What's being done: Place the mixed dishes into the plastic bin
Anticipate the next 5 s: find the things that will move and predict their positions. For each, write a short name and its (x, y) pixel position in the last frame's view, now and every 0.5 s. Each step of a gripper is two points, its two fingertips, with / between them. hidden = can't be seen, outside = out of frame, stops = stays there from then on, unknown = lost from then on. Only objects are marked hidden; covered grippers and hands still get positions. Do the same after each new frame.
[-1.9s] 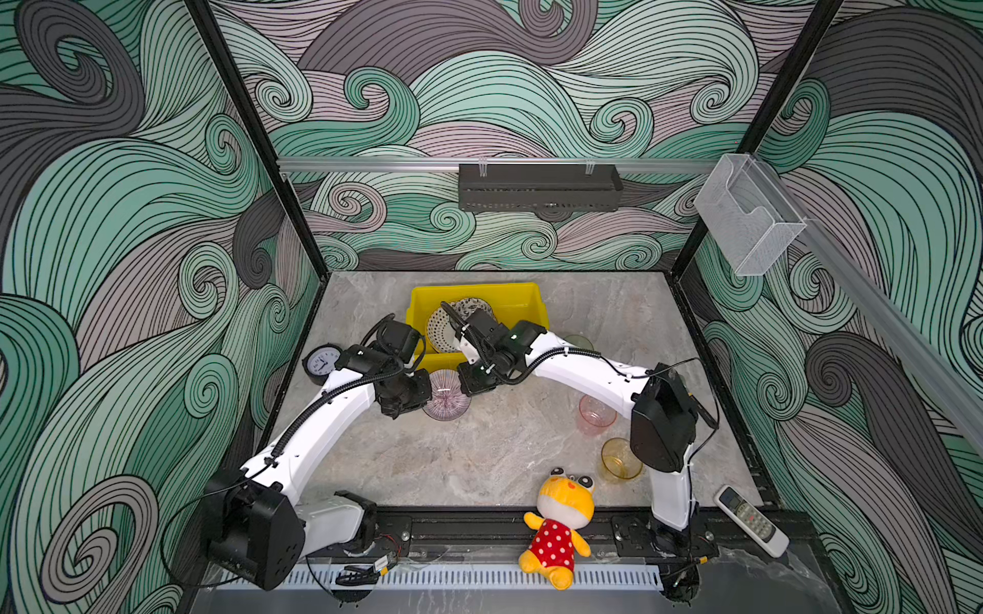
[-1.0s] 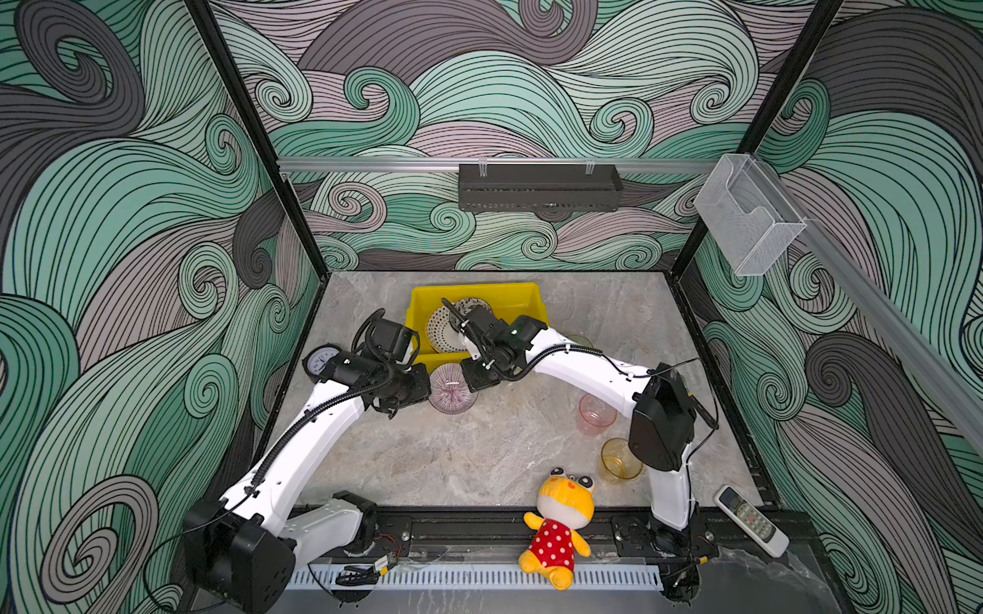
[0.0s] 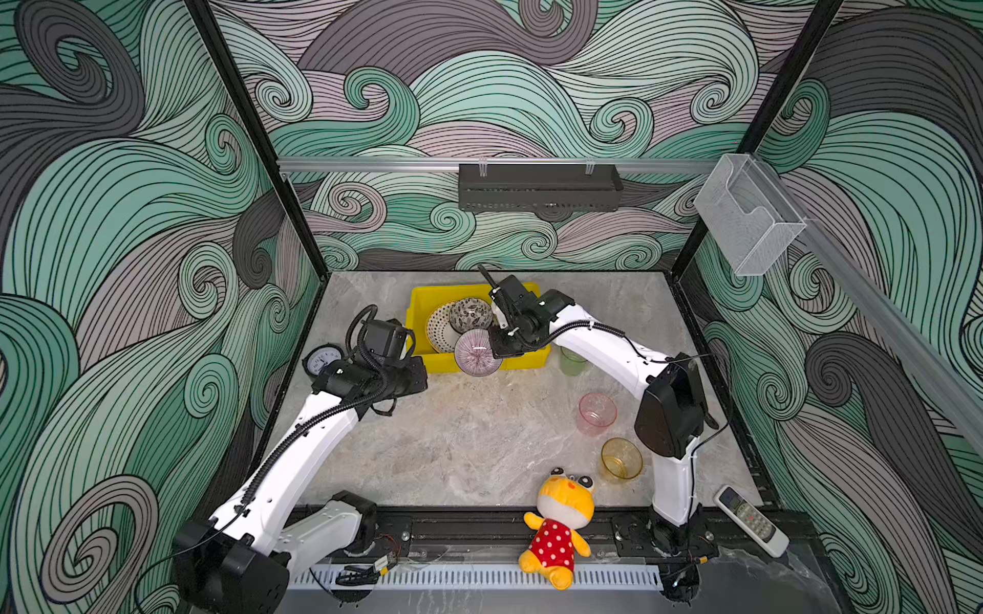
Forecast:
lilac patterned bowl: (479, 353) (479, 339) (479, 327) (478, 319) stops
robot's left gripper: (416, 378)/(426, 376) (417, 370)/(428, 368) (419, 361)/(429, 360) (419, 357)/(429, 356) stops
robot's right gripper: (497, 352)/(499, 352) (500, 331)/(502, 330) (499, 327)/(500, 327) (498, 320)/(499, 320) (495, 318)/(496, 318) (494, 313)/(496, 313) (495, 316)/(496, 316) stops

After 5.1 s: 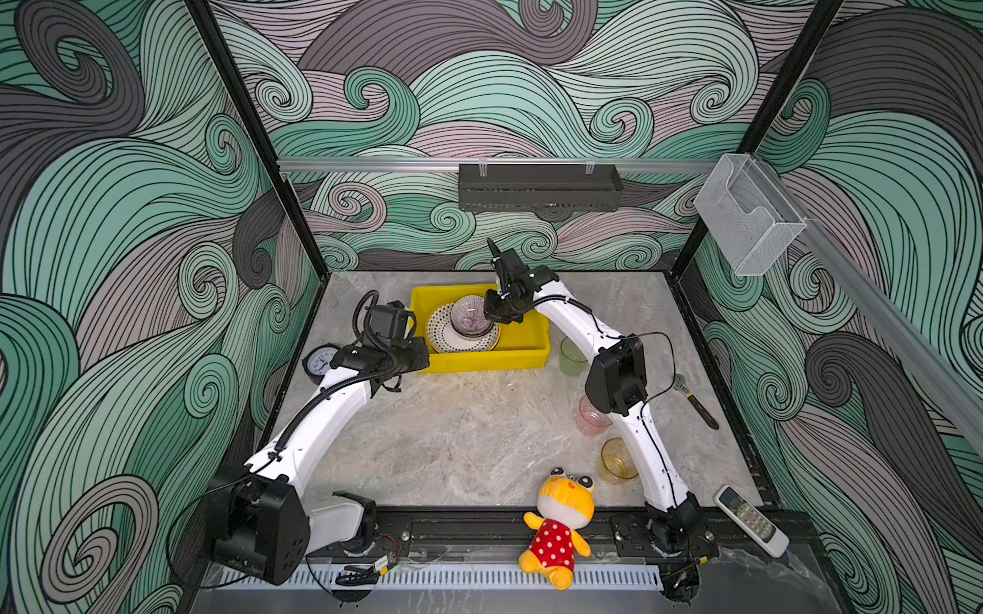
robot's right gripper: (487, 317)/(491, 318) (485, 317)/(491, 318) (484, 315)/(492, 317) (485, 311)/(493, 313) (489, 310)/(492, 311) (491, 319)/(493, 319) (491, 316)/(495, 316) (496, 310)/(504, 311) (518, 317)/(532, 318) (548, 330)/(566, 330) (575, 342)/(596, 345)

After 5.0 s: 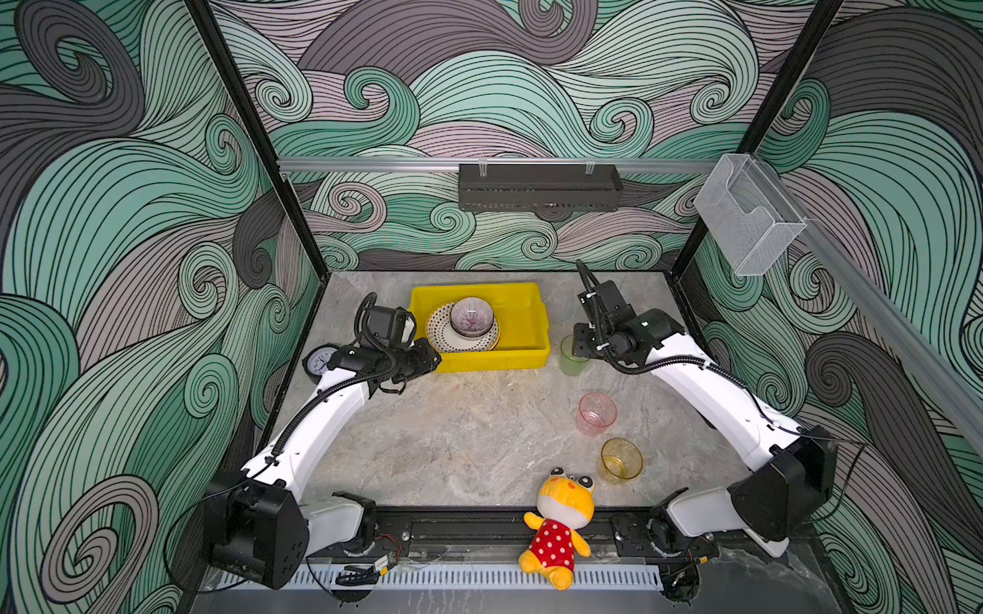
green translucent cup: (574, 355) (574, 355) (574, 355) (574, 355) (573, 356) (574, 354) (575, 342) (564, 328) (545, 317) (531, 321) (527, 327)
robot's right gripper: (575, 342)/(596, 345) (588, 345)/(607, 350) (585, 349)/(599, 353) (585, 351)/(597, 355) (586, 355)/(593, 357) (589, 356)/(590, 357) (593, 344)/(594, 344) (589, 329)/(590, 329) (566, 315)/(567, 316) (546, 321)/(547, 322) (542, 330)/(543, 330)

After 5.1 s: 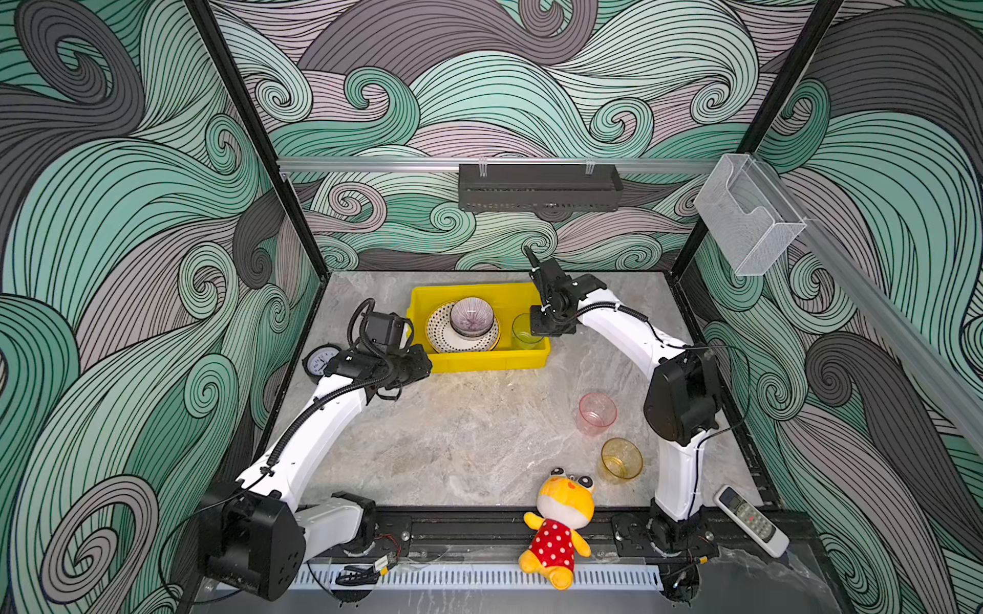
robot's right gripper: (542, 330)/(543, 331) (540, 334)/(541, 334) (539, 337)/(540, 337) (538, 337)/(539, 337) (536, 338)/(540, 338) (535, 338)/(542, 338) (539, 324)/(551, 324) (556, 336)/(570, 336) (583, 358)/(603, 358) (604, 386)/(623, 389) (601, 400)/(617, 403)

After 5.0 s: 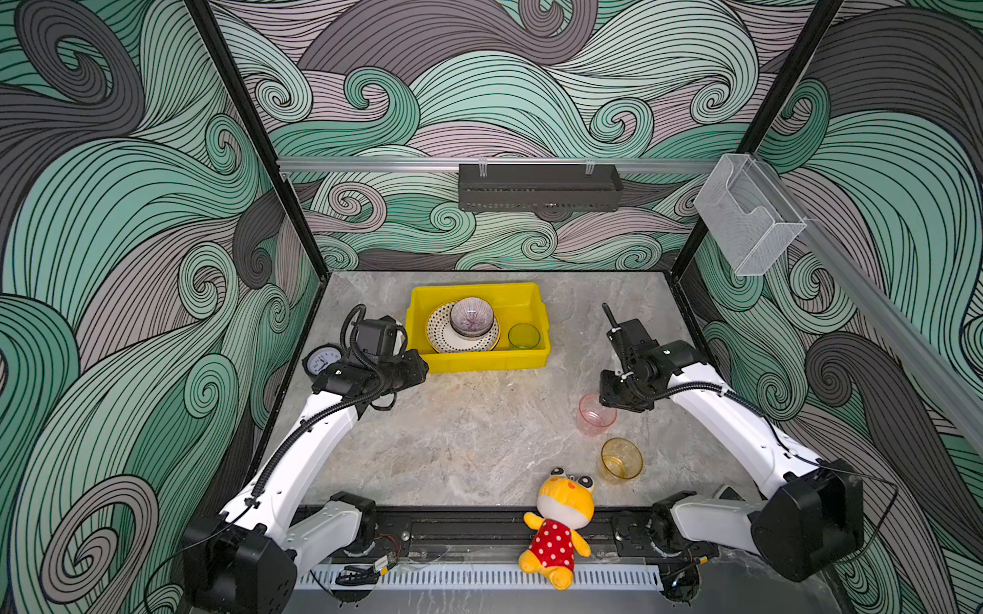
pink translucent cup: (596, 413) (596, 413) (596, 413) (595, 412) (593, 410) (590, 394) (580, 370) (566, 348) (545, 332) (533, 324) (528, 323)
robot's right gripper: (601, 400)/(617, 403) (608, 405)/(625, 409) (606, 409)/(618, 412) (608, 412)/(615, 414) (611, 413)/(611, 413) (606, 401)/(607, 401) (598, 370)/(599, 371) (582, 349)/(583, 349) (563, 332)/(563, 332) (550, 323)/(551, 323) (544, 324)/(545, 324)

